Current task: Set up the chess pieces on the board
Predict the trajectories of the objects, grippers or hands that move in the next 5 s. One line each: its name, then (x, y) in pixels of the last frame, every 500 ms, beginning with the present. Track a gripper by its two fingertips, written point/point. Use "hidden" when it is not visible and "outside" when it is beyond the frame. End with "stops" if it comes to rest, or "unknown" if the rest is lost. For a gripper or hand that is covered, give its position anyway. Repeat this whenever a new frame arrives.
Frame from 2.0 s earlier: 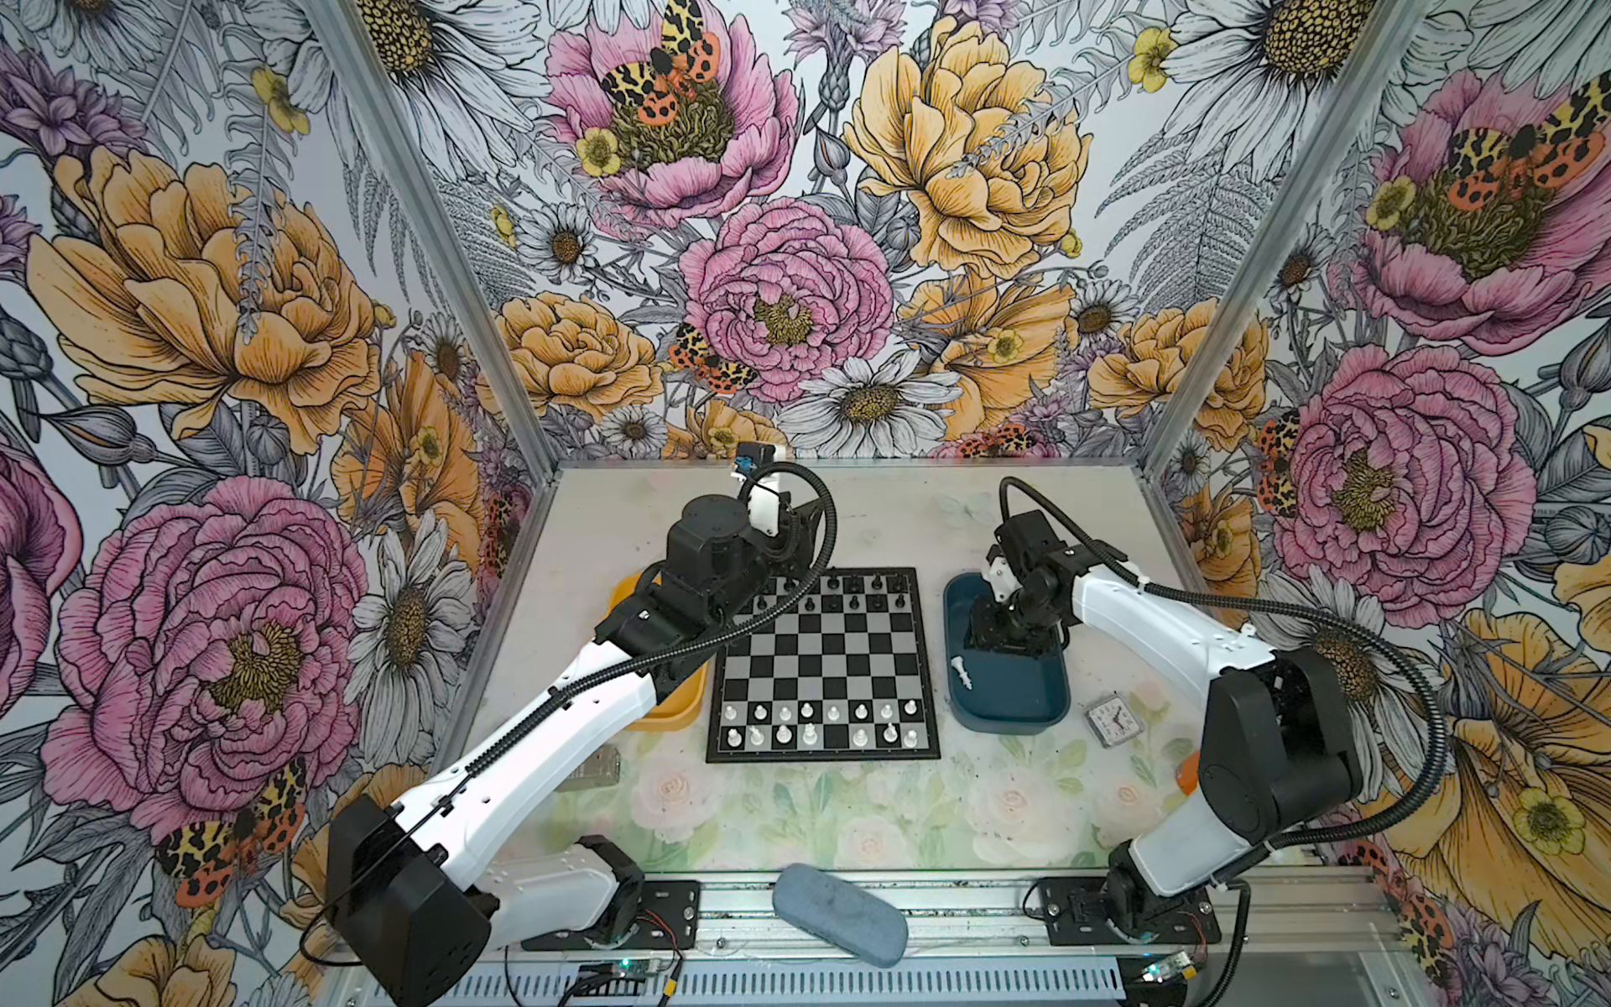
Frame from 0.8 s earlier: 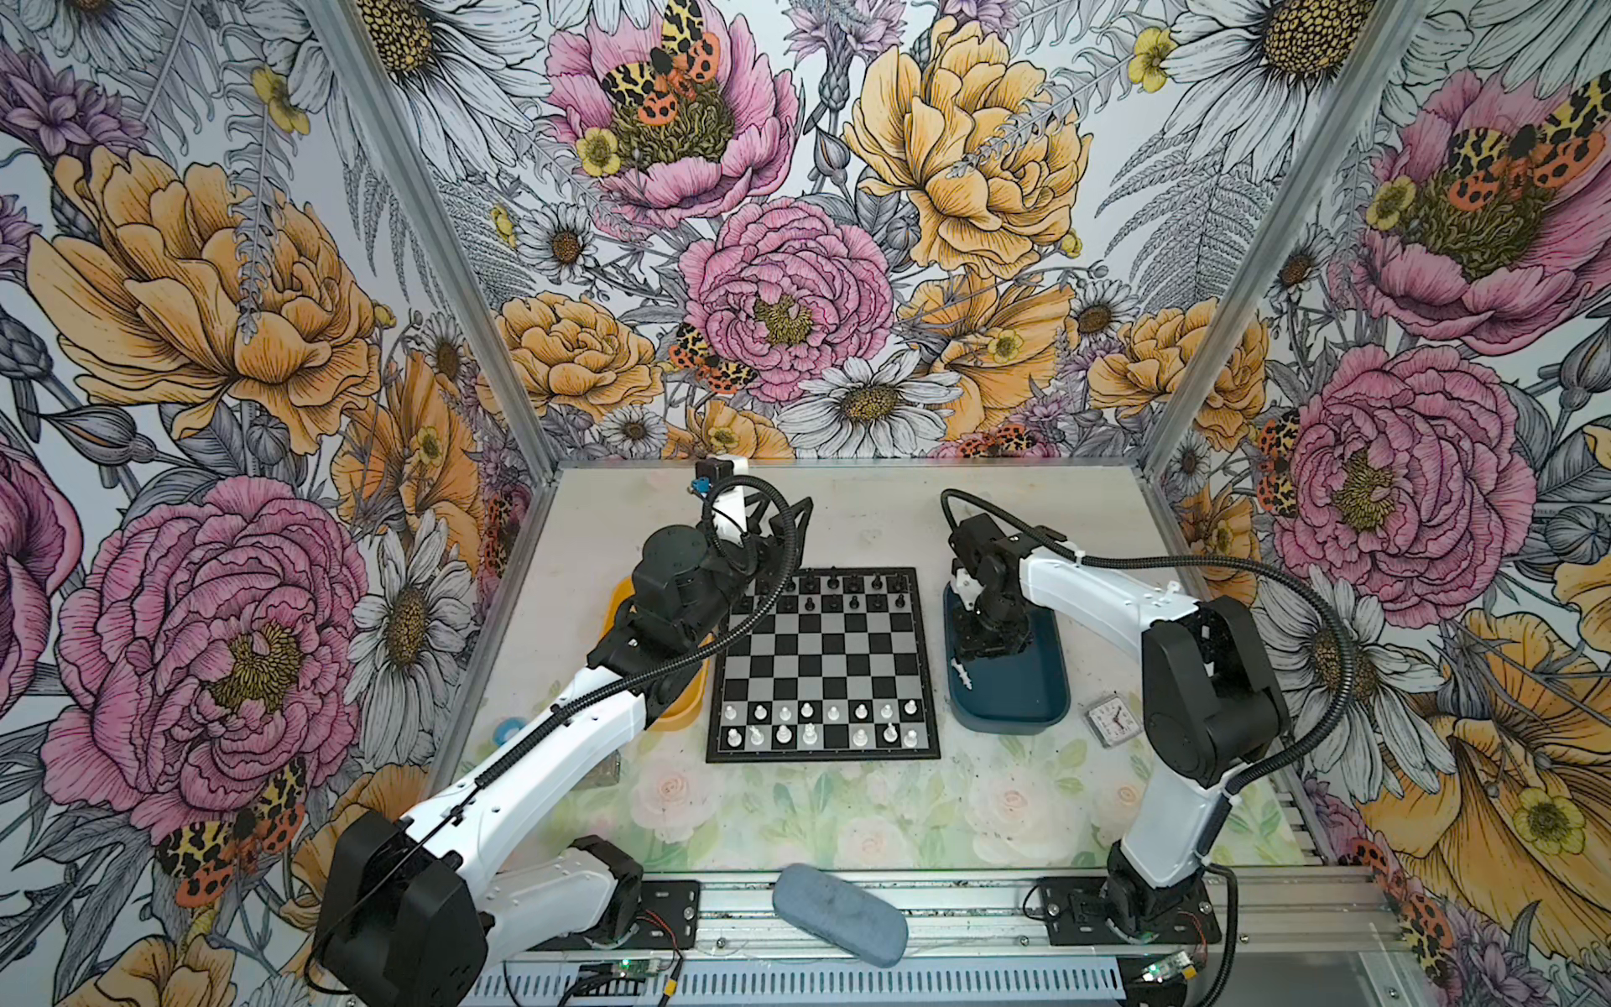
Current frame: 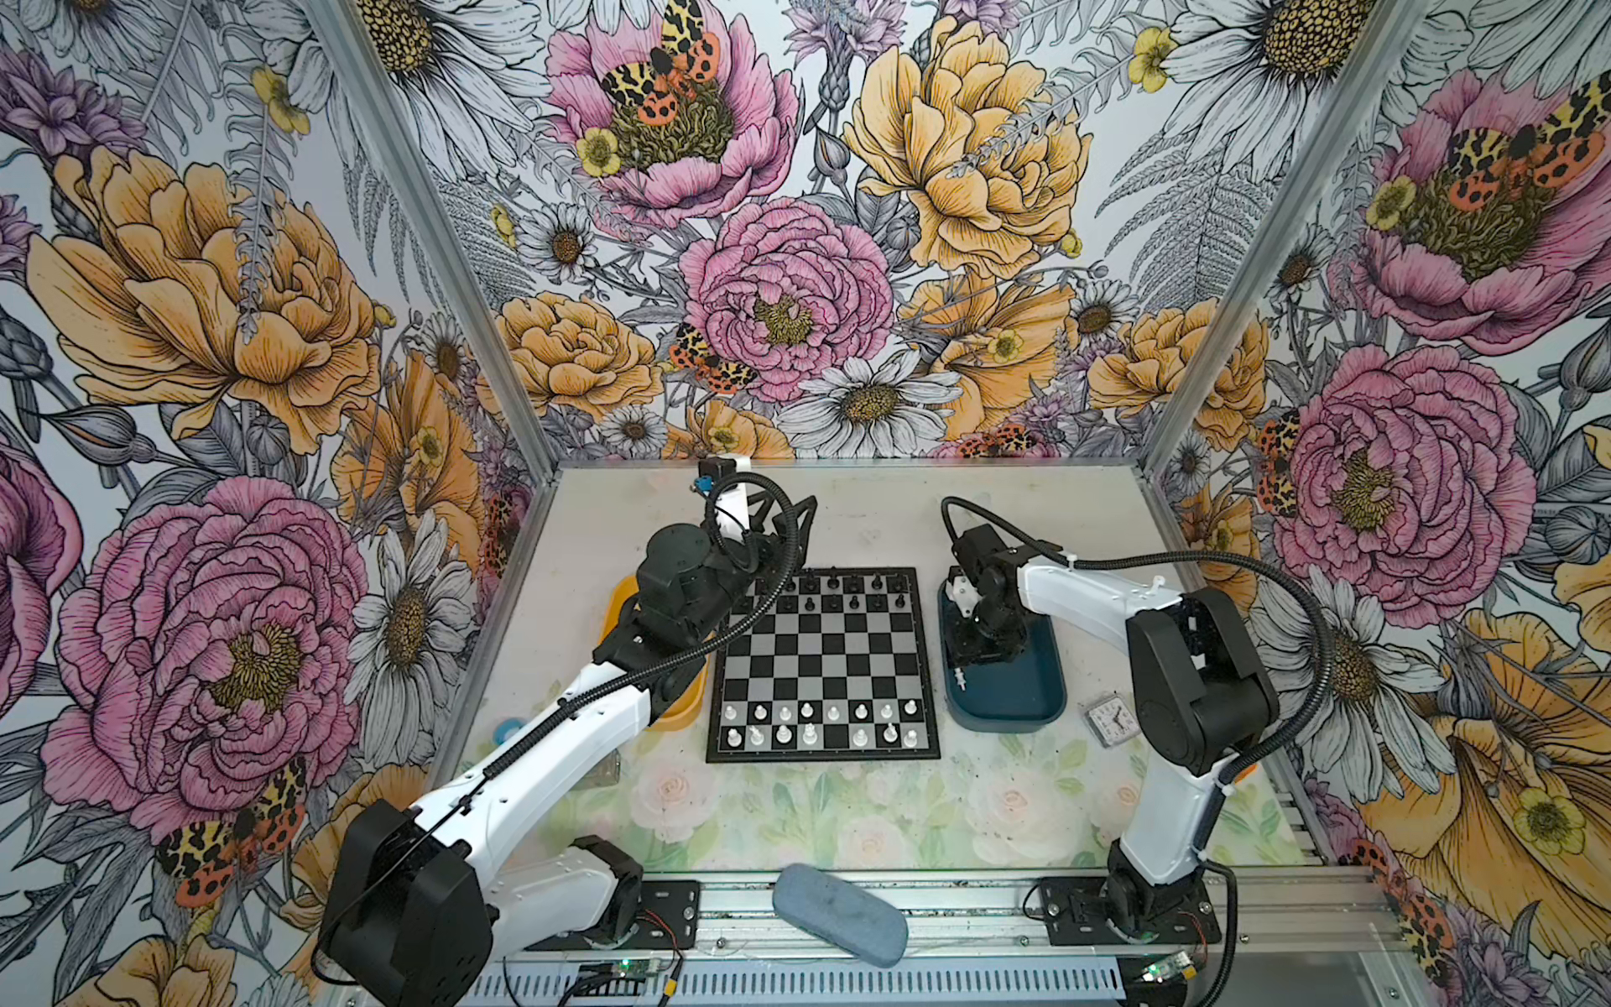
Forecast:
white chess piece: (959, 672) (964, 672) (968, 674) (969, 675) (969, 675) (972, 667) (986, 633) (993, 597) (992, 561) (992, 538) (991, 516)
robot's left gripper: (774, 493)/(813, 500) (775, 493)/(814, 501) (775, 493)/(814, 501) (775, 493)/(814, 501) (776, 493)/(815, 501) (776, 493)/(815, 501) (780, 495)/(818, 503) (805, 505)/(844, 518) (839, 520)/(878, 540) (851, 522)/(890, 546) (870, 524)/(908, 550)
robot's right gripper: (949, 665)/(977, 662) (955, 666)/(976, 665) (959, 666)/(974, 665) (960, 666)/(972, 665) (961, 665)/(971, 665) (965, 656)/(977, 656) (982, 623)/(993, 624) (995, 563)/(1006, 567) (995, 541)/(1005, 546) (999, 522)/(1005, 527) (1002, 498)/(1006, 503)

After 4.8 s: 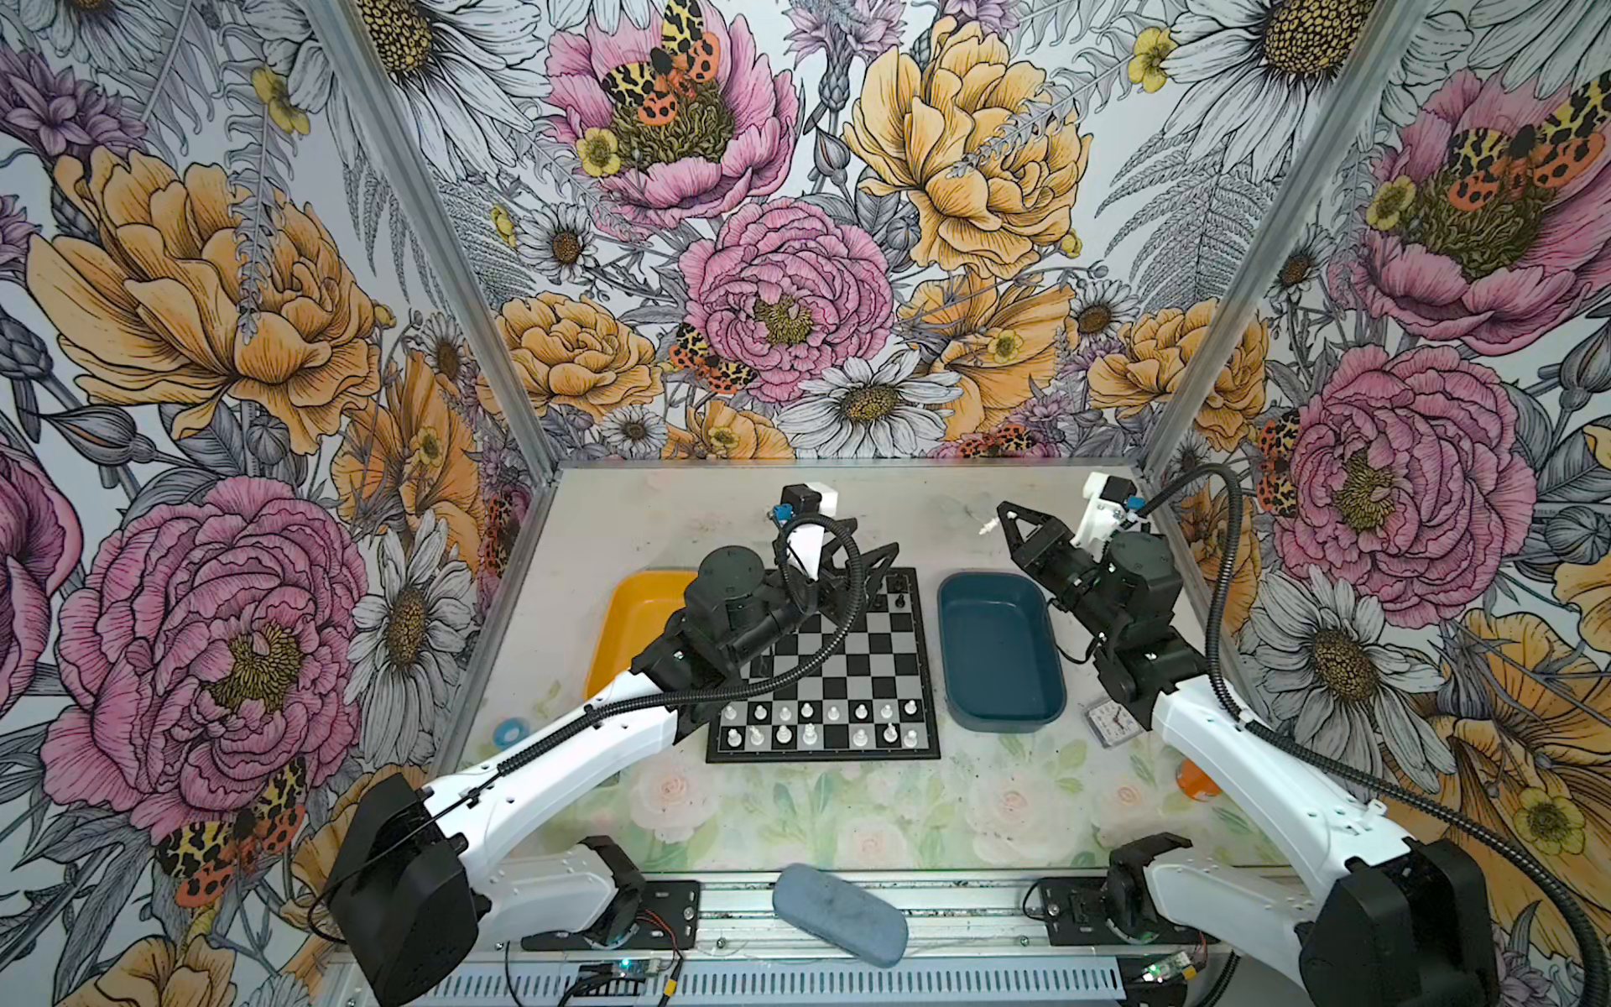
robot's left gripper: (858, 523)/(897, 548) (905, 528)/(935, 556) (948, 533)/(976, 561) (959, 525)/(987, 548) (973, 525)/(998, 546) (989, 523)/(1014, 546) (996, 532)/(1019, 552) stops
robot's right gripper: (1002, 506)/(1007, 511) (1003, 486)/(1005, 491) (1026, 484)/(1027, 489) (1030, 493)/(1030, 497) (1024, 500)/(1024, 505) (1022, 508)/(1021, 513) stops

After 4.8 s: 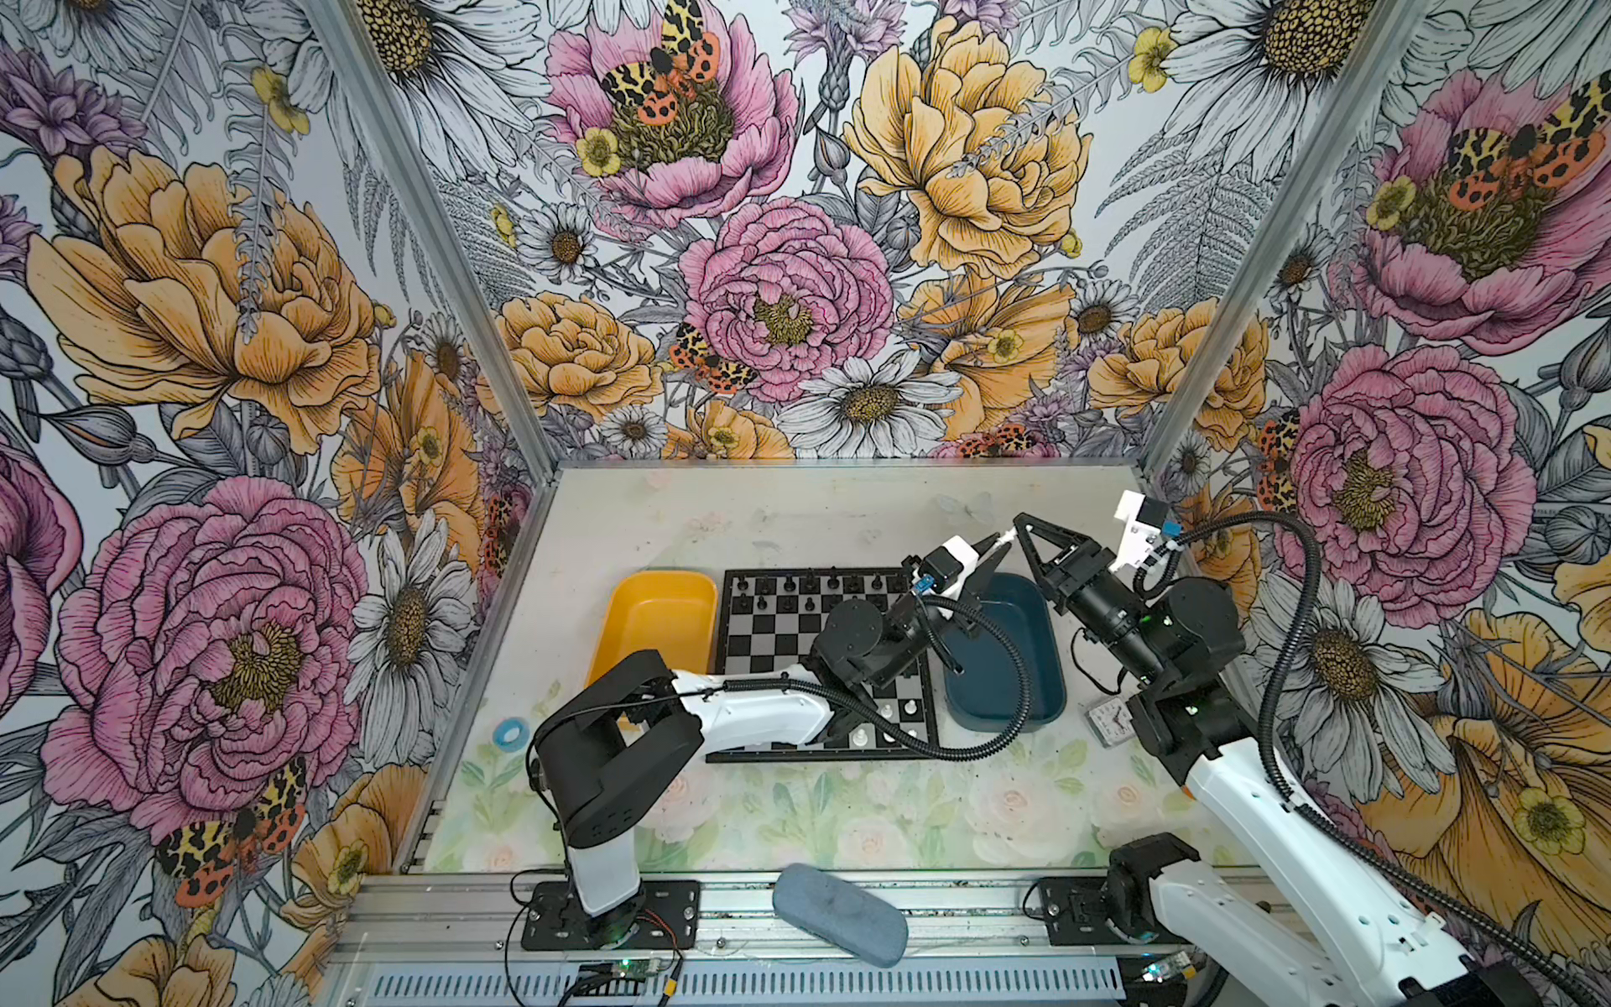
white chess piece: (1004, 539) (1005, 539) (1007, 541) (989, 529) (946, 536) (921, 559) hidden hidden hidden hidden hidden
robot's left gripper: (1002, 538)/(1010, 545) (1004, 539)/(1012, 546) (1003, 540)/(1011, 547) (974, 531)/(982, 539) (932, 533)/(939, 539) (894, 577)/(901, 583) (864, 624)/(872, 628) (845, 665)/(853, 669) (839, 688)/(846, 693) (837, 697)/(844, 702) (835, 709)/(842, 714)
robot's right gripper: (1015, 519)/(1015, 524) (1014, 521)/(1015, 530) (1021, 523)/(1023, 543) (1022, 534)/(1032, 556) (1013, 543)/(1033, 566) (997, 550)/(1021, 574) (992, 550)/(1017, 573) (988, 553)/(1014, 576) (982, 566)/(1010, 588) (979, 575)/(1007, 598) (975, 578)/(1003, 600)

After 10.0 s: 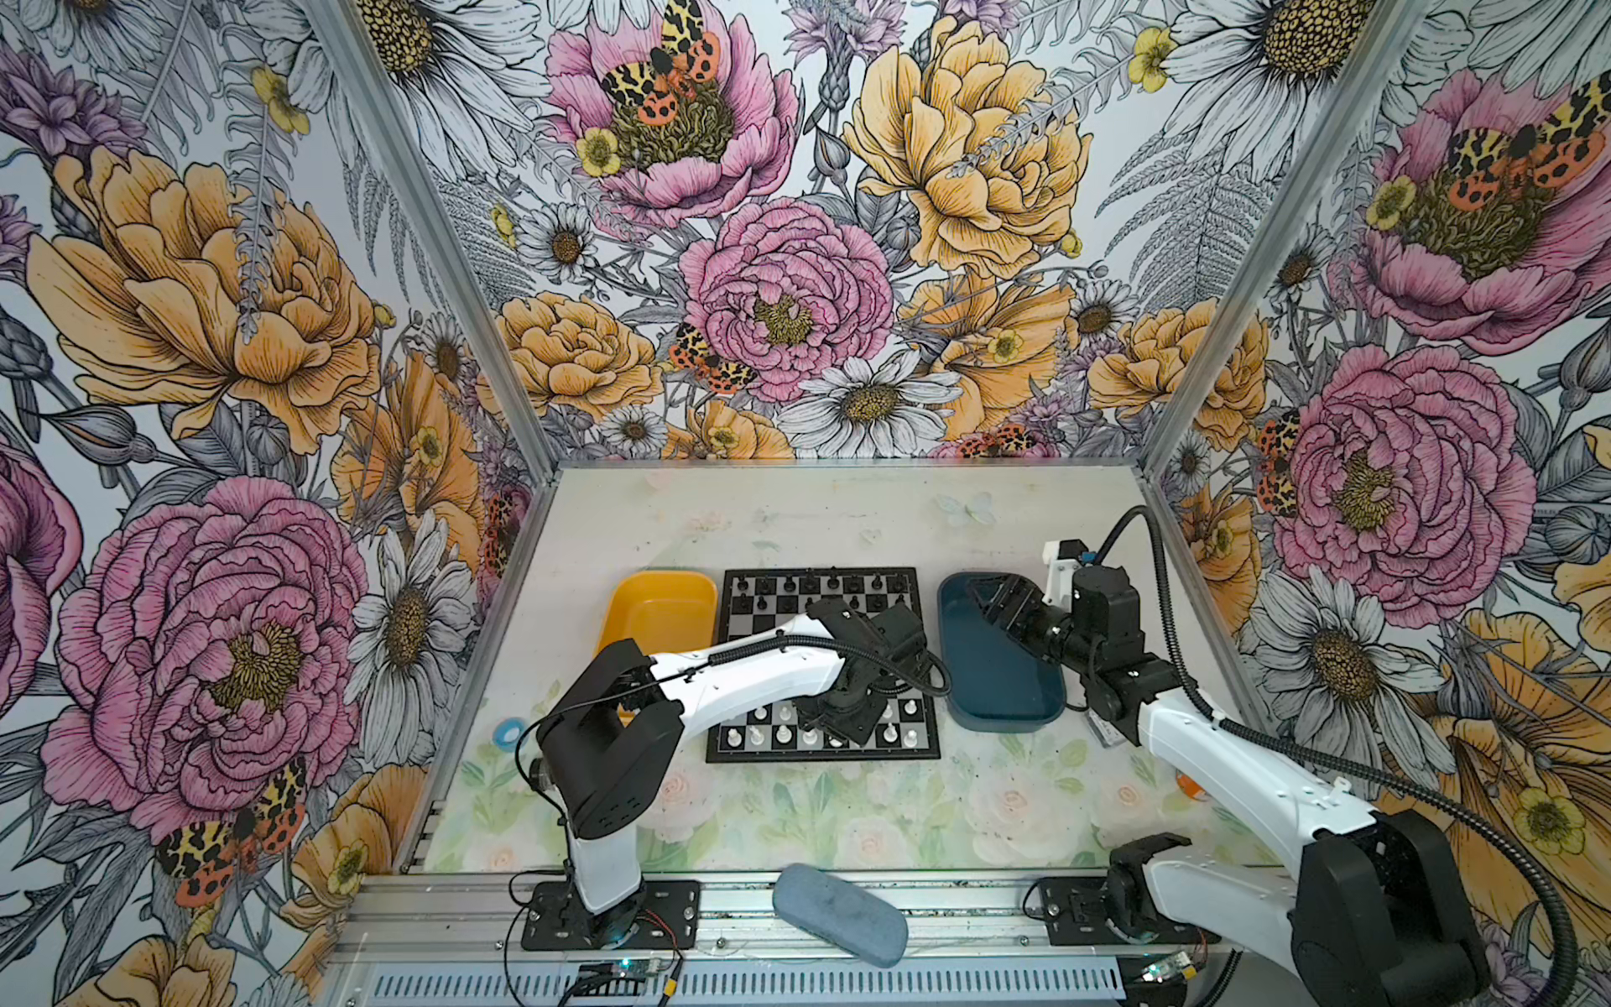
robot's left gripper: (833, 726)/(840, 730) (830, 724)/(842, 731) (829, 724)/(844, 733) (828, 723)/(845, 733) (828, 721)/(847, 733) (835, 687)/(857, 699) (806, 606)/(832, 616) (691, 522)/(743, 526) (574, 584)/(652, 569) (546, 623)/(618, 598) (598, 618)/(663, 609)
robot's right gripper: (968, 584)/(996, 606) (968, 585)/(995, 607) (967, 585)/(994, 607) (967, 585)/(994, 607) (967, 587)/(994, 609) (966, 587)/(993, 609) (970, 578)/(999, 598) (990, 519)/(1036, 534) (1059, 548)/(1134, 557) (1054, 592)/(1124, 598) (1054, 587)/(1122, 594)

